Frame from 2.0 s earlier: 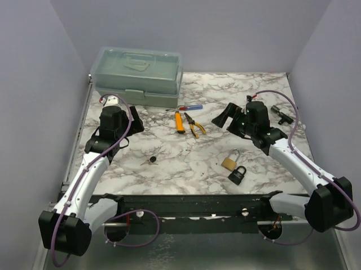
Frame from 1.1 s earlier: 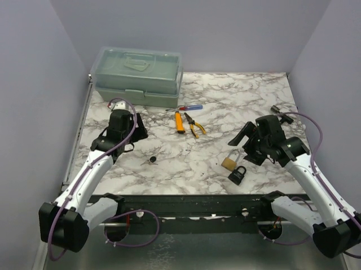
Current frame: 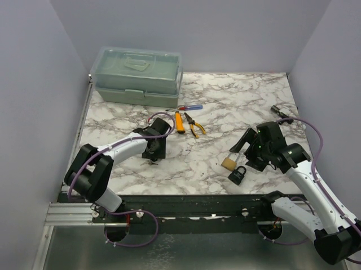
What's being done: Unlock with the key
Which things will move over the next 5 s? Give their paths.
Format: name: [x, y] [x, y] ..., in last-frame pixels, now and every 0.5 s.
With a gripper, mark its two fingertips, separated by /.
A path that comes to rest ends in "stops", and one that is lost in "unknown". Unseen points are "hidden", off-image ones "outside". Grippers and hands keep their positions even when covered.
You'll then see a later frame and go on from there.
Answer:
black-headed key: [150, 161] [150, 161] [152, 160] [171, 160] [182, 159] [188, 160] [192, 160] [191, 160] hidden hidden [196, 154]
robot's left gripper: [151, 157]/[161, 157] [151, 158]/[160, 158] [156, 157]/[158, 157] [166, 158]/[169, 158] [183, 162]/[185, 164] [186, 160]/[188, 162] [187, 162]/[189, 164] [187, 162]/[189, 164] [187, 162]/[189, 164] [184, 159]/[191, 164] [172, 145]/[189, 154]
robot's right gripper: [231, 150]/[247, 163] [232, 150]/[247, 163] [232, 150]/[247, 163] [221, 147]/[235, 156] [212, 152]/[221, 158] [201, 155]/[208, 160] [194, 154]/[199, 157] [192, 158]/[194, 160] [191, 159]/[191, 159] [193, 156]/[193, 156] [198, 152]/[198, 152]

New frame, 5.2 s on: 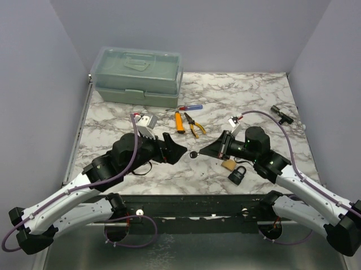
black-headed key: [196, 154] [198, 149] [198, 145] [198, 145] [197, 146] [193, 147] [186, 149] [179, 151] [174, 154] stops
robot's left gripper: [170, 144]/[187, 148] [187, 143]/[194, 141] [194, 142]/[196, 141] [195, 144]/[196, 143] [196, 145]/[196, 145] [192, 146]/[192, 146] [185, 148]/[185, 148] [177, 150]/[177, 150] [173, 154]/[173, 154] stops
robot's right gripper: [200, 151]/[200, 151] [204, 145]/[204, 145] [203, 141]/[203, 141] [202, 141]/[202, 141] [201, 142]/[201, 142] [203, 135]/[207, 139] [219, 141]/[233, 154] [227, 161]/[244, 172] [231, 173]/[247, 182] [230, 171]/[245, 179] [233, 172]/[244, 179]

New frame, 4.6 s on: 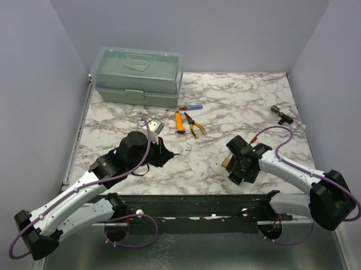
black-headed key: [173, 155] [173, 155] [173, 155] [171, 154] [165, 152] [160, 150] stops
black padlock: [237, 175] [237, 175] [238, 176] [230, 166] [213, 161] [202, 160] stops
robot's left gripper: [172, 154]/[173, 154] [173, 155]/[173, 155] [172, 155]/[172, 155] [172, 154]/[172, 154] [164, 150]/[165, 150] [159, 150]/[159, 150] stops
robot's right gripper: [231, 171]/[245, 179] [233, 173]/[244, 179] [234, 174]/[243, 180] [228, 162]/[237, 168] [204, 159]/[212, 166] [198, 158]/[205, 166] [193, 154]/[205, 166] [194, 150]/[206, 162] [196, 154]/[207, 164] stops

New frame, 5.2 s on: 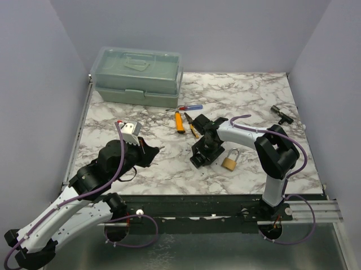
black-headed key: [158, 150] [158, 150] [159, 150] [165, 146] [175, 142] [180, 141] stops
black padlock: [200, 160] [199, 157] [200, 151] [201, 143] [198, 139] [197, 139] stops
robot's left gripper: [158, 149]/[158, 149] [158, 149]/[158, 149] [158, 149]/[158, 149] [163, 146]/[163, 146] [174, 142]/[175, 142] [178, 141]/[178, 141] [181, 140]/[181, 140] [180, 142]/[180, 142] [181, 143]/[181, 143] [180, 142]/[180, 142] [180, 140]/[180, 140]
robot's right gripper: [195, 156]/[204, 165] [195, 157]/[202, 164] [197, 149]/[203, 157] [199, 136]/[203, 145] [196, 132]/[198, 143] [195, 132]/[196, 143] stops

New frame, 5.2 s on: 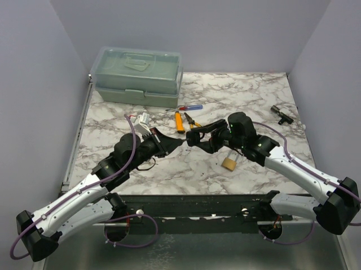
black-headed key: [183, 141] [184, 141] [185, 141] [186, 141] [186, 141] [187, 140] [188, 139] [190, 138] stops
black padlock: [195, 138] [197, 139] [198, 139] [199, 138] [199, 138] [200, 137] [201, 135] [202, 134] stops
robot's left gripper: [180, 140]/[181, 140] [181, 141]/[181, 141] [183, 141]/[184, 141] [184, 139]/[184, 139] [184, 139]/[185, 139] [185, 139]/[185, 139] [186, 138]/[186, 138] [187, 136]/[188, 136] stops
robot's right gripper: [192, 132]/[194, 143] [193, 133]/[195, 144] [195, 134]/[197, 145] [196, 132]/[198, 144] [195, 133]/[198, 144] [196, 132]/[199, 143] [197, 130]/[199, 142] [198, 128]/[201, 139] stops

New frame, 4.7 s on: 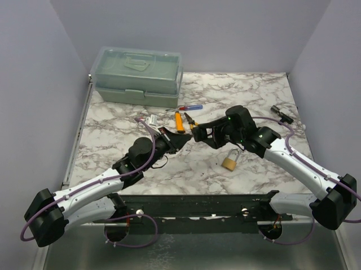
black-headed key: [191, 136] [192, 136] [194, 135] [195, 135] [196, 135] [193, 137] [189, 142] [190, 145] hidden hidden hidden
black padlock: [202, 133] [203, 133] [202, 132] [203, 133] [204, 134] [202, 135] [198, 138] [197, 138] [193, 141] [191, 141] [189, 140]
robot's left gripper: [188, 135]/[189, 135] [191, 135]/[191, 135] [192, 132]/[192, 132] [193, 133]/[193, 133] [195, 133]/[195, 133] [187, 135]/[195, 135] [176, 141]/[186, 144] [180, 142]/[192, 145] [183, 142]/[194, 145] [184, 139]/[191, 140] [188, 139]/[190, 139]
robot's right gripper: [199, 128]/[201, 139] [200, 128]/[203, 139] [198, 127]/[200, 138] [199, 128]/[202, 139] [201, 128]/[204, 139] [198, 129]/[201, 140] [195, 133]/[199, 143] [193, 133]/[199, 142] [188, 136]/[196, 143] stops

